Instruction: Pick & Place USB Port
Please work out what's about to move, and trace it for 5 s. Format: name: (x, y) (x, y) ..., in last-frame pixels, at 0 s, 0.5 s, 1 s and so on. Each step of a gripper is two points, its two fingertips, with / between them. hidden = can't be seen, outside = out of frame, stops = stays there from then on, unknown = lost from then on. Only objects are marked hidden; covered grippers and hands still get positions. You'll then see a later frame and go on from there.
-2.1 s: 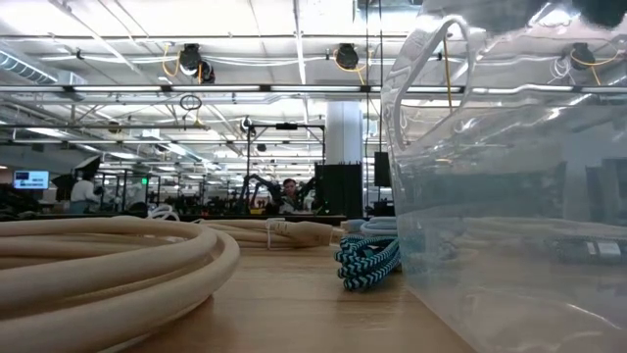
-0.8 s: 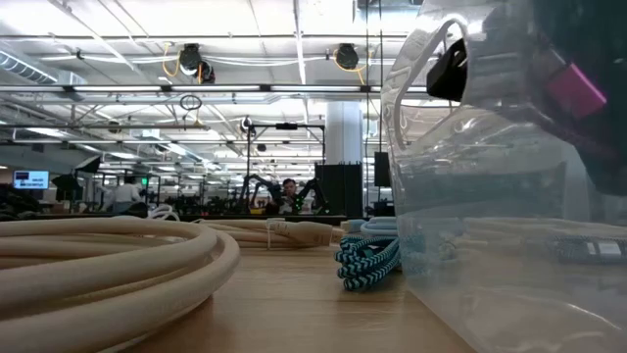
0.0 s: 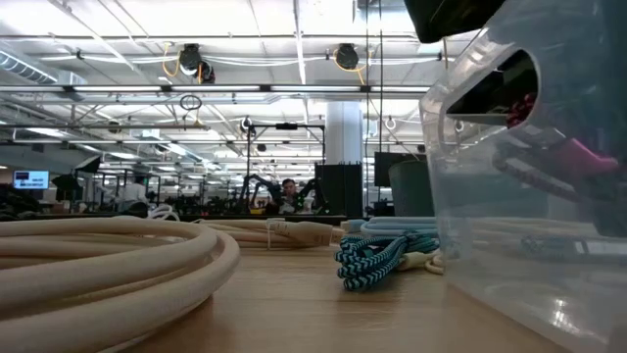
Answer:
red and black braided cable: (573, 157) (572, 232) (572, 262) stops
robot's left gripper: outside outside outside outside outside outside outside (314, 13)/(319, 7) (312, 0)/outside outside outside
robot's right gripper: outside outside/(623, 248) outside/(573, 141) outside outside (398, 17)/(404, 22) (403, 81)/(409, 84) (392, 143)/(395, 144) (402, 178)/(400, 176) (402, 183)/(401, 181) (410, 213)/(409, 210)

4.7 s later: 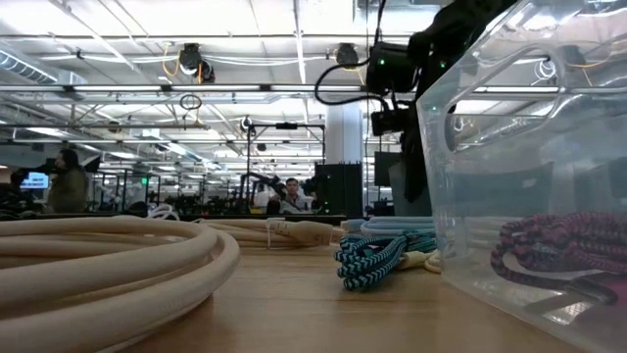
light blue coiled cable: (402, 228) (402, 228) (402, 228) (402, 228) (402, 228) (402, 228) (391, 201) (379, 143) (400, 122) (457, 133) (498, 149)
dark grey plastic bin: (472, 196) (486, 194) (495, 193) stops
robot's left gripper: outside outside outside outside outside outside outside outside outside outside (272, 11)/(273, 6)
robot's right gripper: (410, 201)/(409, 198) (409, 218)/(409, 214) (413, 218)/(413, 215) (412, 217)/(412, 214) (420, 229)/(422, 227) (428, 234)/(429, 233) (411, 216)/(412, 215) (375, 139)/(377, 140) (421, 119)/(423, 118) (470, 119)/(473, 118) (512, 161)/(515, 159)

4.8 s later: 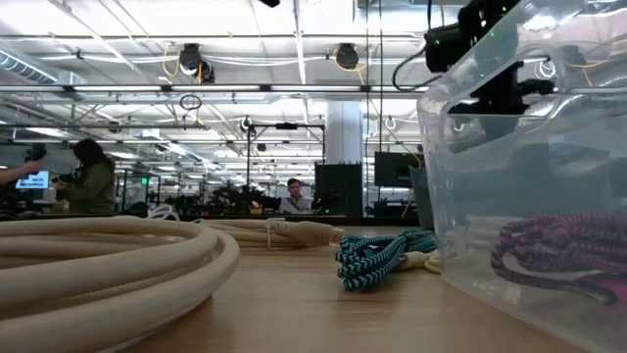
robot's right gripper: (501, 141)/(504, 140) (520, 180)/(523, 178) (516, 185)/(520, 183) (512, 187)/(521, 183) (475, 154)/(488, 151) (493, 119)/(501, 118) (511, 135)/(518, 134) (520, 146)/(527, 143) (515, 152)/(522, 149) (519, 157)/(526, 154) (521, 159)/(524, 157)

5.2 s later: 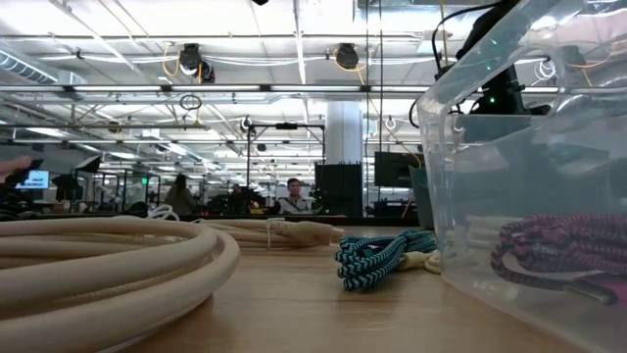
dark grey plastic bin: (498, 193) (498, 193) (498, 193) (498, 193) (498, 193) (497, 193) (495, 193) (492, 191) (488, 191) (482, 191) (475, 191)
robot's left gripper: (266, 0)/outside (270, 7)/(271, 2) (272, 11)/(272, 6) (265, 14)/(265, 10) (263, 15)/(264, 10) (264, 14)/(264, 10) (267, 13)/(268, 9) stops
robot's right gripper: (524, 161)/(526, 161) (502, 154)/(505, 153) (499, 153)/(504, 150) (499, 163)/(504, 161) (501, 167)/(505, 165) (498, 169)/(499, 169) (491, 170)/(491, 170) (480, 170)/(480, 170) (455, 168)/(455, 168) (443, 166)/(443, 166) (432, 165)/(432, 165)

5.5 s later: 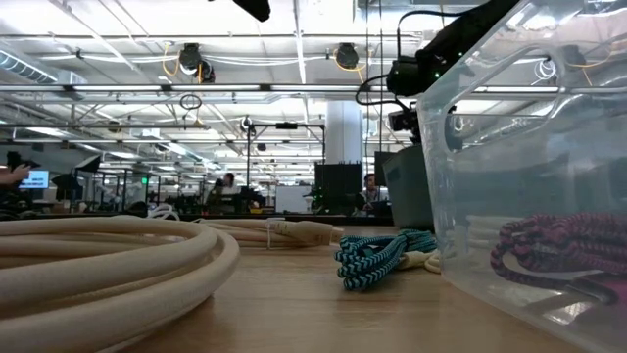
robot's left gripper: (267, 18)/(268, 14) (265, 31)/(266, 27) (272, 31)/(273, 27) (278, 34)/(280, 30) (286, 34)/(288, 30) stops
robot's right gripper: (420, 173)/(420, 173) (417, 171)/(417, 171) (421, 170)/(421, 170) (418, 169)/(418, 169) (418, 169)/(418, 169) (416, 169)/(414, 164) (405, 140)/(405, 137) (424, 152)/(424, 152) (425, 160)/(425, 160) (427, 166)/(427, 166) (417, 165)/(417, 165)

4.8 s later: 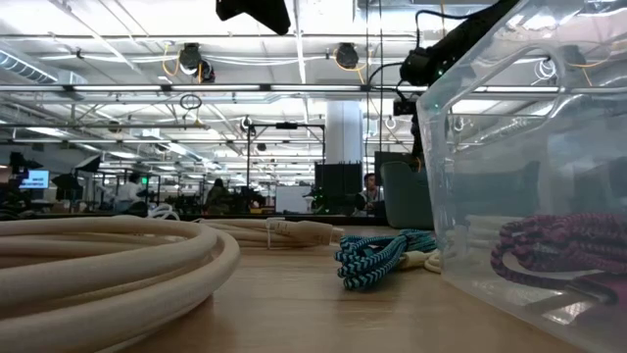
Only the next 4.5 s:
robot's right gripper: (413, 153)/(413, 153) (415, 168)/(415, 168) (410, 158)/(410, 158) (420, 171)/(420, 171) (423, 176)/(423, 176) (424, 179)/(424, 179) (419, 180)/(419, 180) (394, 111)/(394, 111) (408, 27)/(408, 27) (467, 6)/(467, 6)

